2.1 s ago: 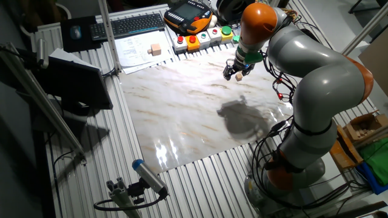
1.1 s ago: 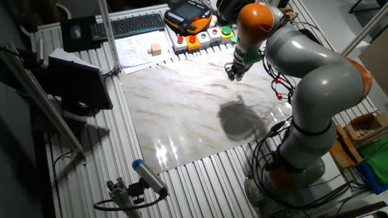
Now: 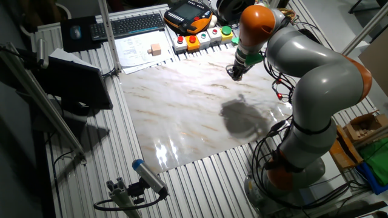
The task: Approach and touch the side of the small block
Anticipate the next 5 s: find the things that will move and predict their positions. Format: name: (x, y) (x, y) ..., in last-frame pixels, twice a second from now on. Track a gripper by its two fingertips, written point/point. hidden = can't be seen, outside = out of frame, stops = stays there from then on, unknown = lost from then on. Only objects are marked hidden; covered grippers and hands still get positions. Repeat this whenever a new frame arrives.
robot gripper: (235, 80)/(237, 79) (237, 82)/(239, 81) (238, 83)/(240, 82) (238, 83)/(240, 82) (238, 82)/(240, 81) (238, 81)/(240, 80) (239, 81)/(241, 80) (240, 81)/(241, 80) (240, 80)/(242, 80) (241, 80)/(243, 79) (244, 78)/(246, 78)

